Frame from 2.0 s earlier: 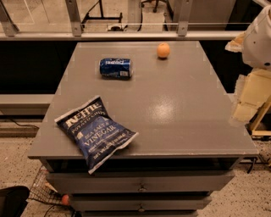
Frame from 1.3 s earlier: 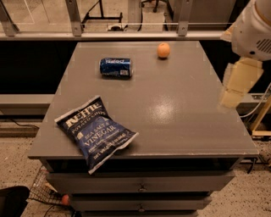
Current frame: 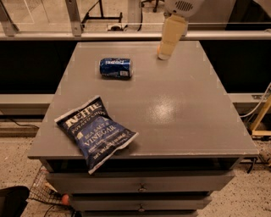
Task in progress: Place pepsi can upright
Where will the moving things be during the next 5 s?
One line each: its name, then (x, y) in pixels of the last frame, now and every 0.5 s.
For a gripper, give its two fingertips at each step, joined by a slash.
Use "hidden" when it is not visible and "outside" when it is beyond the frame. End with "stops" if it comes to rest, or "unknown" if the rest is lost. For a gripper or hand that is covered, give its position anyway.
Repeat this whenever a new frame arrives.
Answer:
robot gripper: (163, 57)/(165, 15) (154, 56)/(157, 17) (144, 56)/(147, 22) (134, 58)/(138, 27) (128, 63)/(130, 34) (122, 68)/(124, 40) (119, 73)/(120, 46) (116, 75)/(118, 49) (113, 78)/(116, 51) (111, 80)/(113, 53) (112, 79)/(114, 57)

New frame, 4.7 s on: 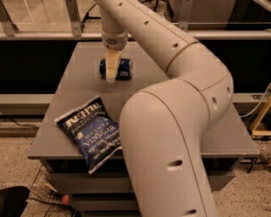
blue pepsi can: (116, 68) (116, 68) (116, 67) (116, 66) (115, 66) (119, 62) (124, 58) (125, 53) (121, 47) (117, 45) (112, 50)
robot gripper: (111, 81)/(113, 54) (112, 78)/(114, 59) (113, 76)/(114, 61) (113, 75)/(113, 62) (112, 75)/(113, 62) (116, 71)/(118, 58) (121, 67)/(122, 54) (122, 61)/(124, 48) (116, 56)/(119, 44) (111, 52)/(113, 41) (105, 56)/(108, 45)

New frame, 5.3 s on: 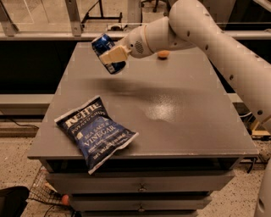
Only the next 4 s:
blue pepsi can: (108, 54) (106, 57) (105, 60) (104, 63) (105, 67) (106, 67) (106, 67) (108, 67) (112, 68)
robot gripper: (101, 60)/(105, 49) (99, 62)/(103, 51) (97, 65)/(101, 54) (96, 68)/(100, 57) (98, 71)/(102, 60) (99, 71)/(103, 60) (100, 72)/(104, 61) (100, 75)/(104, 60) (100, 83)/(106, 58)

